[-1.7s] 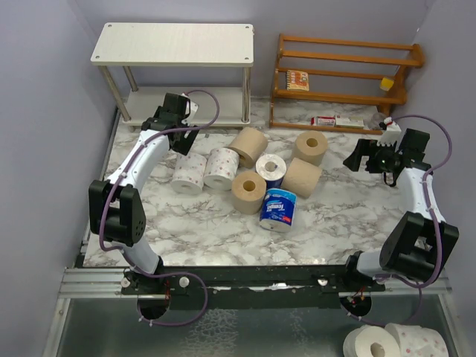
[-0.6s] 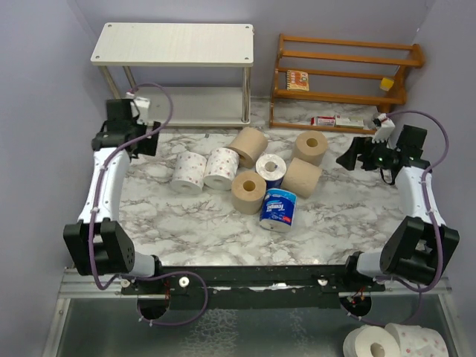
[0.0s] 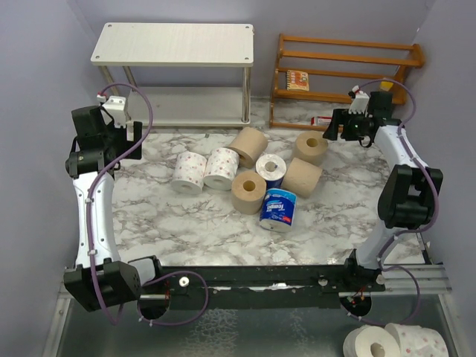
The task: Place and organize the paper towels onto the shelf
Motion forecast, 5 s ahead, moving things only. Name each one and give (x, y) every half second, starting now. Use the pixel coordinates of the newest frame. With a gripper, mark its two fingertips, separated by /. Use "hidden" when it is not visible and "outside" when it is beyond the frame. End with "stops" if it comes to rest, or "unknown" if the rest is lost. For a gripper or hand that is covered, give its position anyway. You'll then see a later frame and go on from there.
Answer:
brown paper roll: (310, 149) (311, 148) (311, 147) (305, 133) (292, 109) (255, 93) (260, 55) (256, 35) (245, 33) (238, 30) (238, 31)
robot's left gripper: (107, 143)/(138, 146) (105, 154)/(136, 154) (102, 156)/(133, 155) (102, 158)/(132, 157) (102, 158)/(132, 156) (99, 159)/(129, 157) (97, 161)/(127, 158) (99, 161)/(129, 157) (96, 163)/(126, 158) stops
robot's right gripper: (323, 136)/(339, 135) (316, 143)/(330, 144) (320, 139)/(321, 139) (321, 120)/(322, 120) (309, 105)/(310, 106) (268, 85)/(269, 86) (277, 47)/(279, 47) (276, 29)/(278, 29) (261, 30)/(262, 30) (253, 26)/(255, 26) (253, 25)/(256, 25)

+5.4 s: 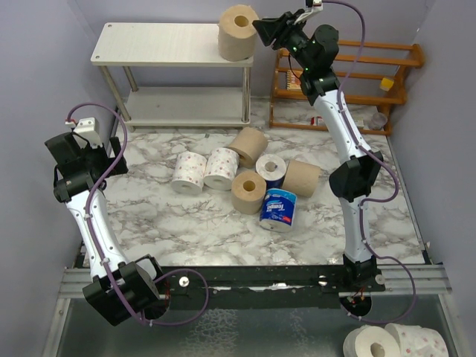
white dotted paper roll: (189, 173) (189, 173) (189, 173) (189, 173) (189, 173) (189, 173) (189, 173) (190, 171) (192, 169) (192, 152) (188, 112)
robot's left gripper: (95, 165)/(125, 160) (96, 164)/(126, 159) (108, 159)/(135, 156) (124, 158)/(147, 155) (173, 155)/(193, 168) (181, 182)/(194, 203) (178, 173)/(191, 195) (179, 174)/(190, 190) (184, 178)/(185, 179) (184, 157)/(186, 157) (182, 119)/(184, 119)
robot's right gripper: (252, 23)/(259, 21) (246, 22)/(267, 15) (288, 89)/(316, 75) (286, 165)/(302, 147) (294, 186)/(310, 168) (301, 202)/(317, 186) (305, 200)/(322, 184) (308, 197)/(322, 185) stops

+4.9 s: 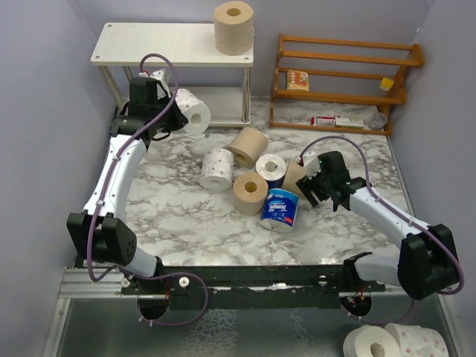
white dotted paper roll: (189, 112) (184, 115) (158, 97) (150, 97) (143, 97) stops
robot's left gripper: (185, 121)/(186, 121) (183, 120)/(184, 119) (159, 96)/(158, 94) (154, 97)/(153, 95) (150, 109)/(144, 85) (143, 109)/(147, 82) (159, 138)/(182, 140) (190, 145)/(202, 163) (212, 171)/(216, 195) (212, 168)/(219, 189) (209, 170)/(217, 187)
robot's right gripper: (309, 196)/(324, 183) (309, 199)/(324, 186) (310, 204)/(325, 191) stops

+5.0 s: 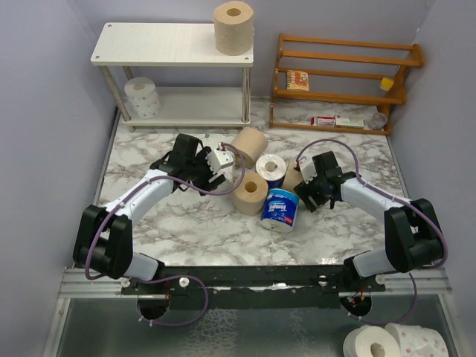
white dotted paper roll: (218, 170) (219, 170) (219, 168) (219, 168) (219, 166) (219, 164) (221, 164) (220, 157) (210, 131) (206, 102) (197, 97)
robot's left gripper: (209, 170)/(217, 188) (213, 176)/(214, 178) (217, 179)/(222, 188) (218, 185)/(220, 190) (216, 156)/(232, 176) (221, 160)/(238, 177) (221, 161)/(233, 173) (226, 163)/(226, 164) (201, 117)/(202, 117) (197, 106)/(197, 105) (184, 102)/(185, 101)

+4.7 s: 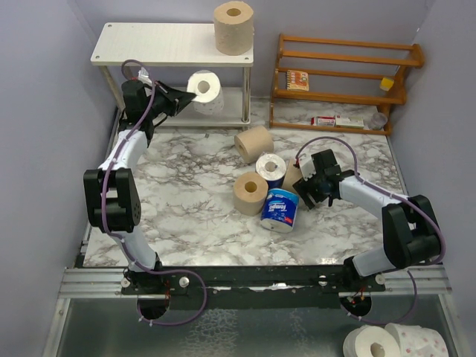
white dotted paper roll: (205, 92) (193, 99) (184, 102) stops
blue wrapped paper roll: (271, 172) (271, 172) (271, 172) (271, 172) (271, 172) (271, 172) (271, 172) (272, 173) (272, 173) (274, 177) (274, 192)
blue Tempo wrapped roll: (280, 210) (280, 210) (280, 210) (280, 210) (280, 210) (280, 210) (280, 210) (280, 210) (280, 210) (279, 212) (280, 225)
brown paper roll: (250, 193) (250, 193) (250, 193) (250, 193) (250, 193) (250, 193) (250, 193) (250, 193) (250, 193) (248, 195) (242, 200)
robot's left gripper: (193, 95)/(194, 95) (179, 104)/(180, 103) (173, 108)/(175, 95) (157, 106)/(168, 84) (211, 137)/(230, 146) (251, 155)/(265, 168) (255, 161)/(271, 171) (260, 163)/(275, 170) (262, 164)/(270, 168) (270, 162)/(270, 162) (269, 182)/(280, 181)

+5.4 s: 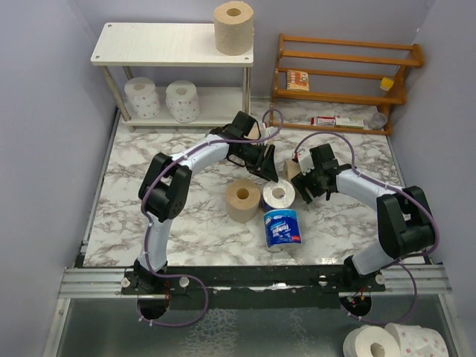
blue wrapped paper roll: (277, 197) (277, 197) (277, 199) (278, 197) (275, 172) (242, 129) (232, 118) (221, 106) hidden hidden hidden
robot's left gripper: (272, 180)/(278, 181) (274, 179)/(282, 184) (274, 189)/(281, 199) (275, 191)/(277, 194) (269, 151)/(272, 153) (223, 122)/(227, 122) (198, 117)/(202, 115) (205, 106)/(209, 103) (210, 107)/(213, 103) (207, 104)/(211, 100) (201, 103)/(214, 91)

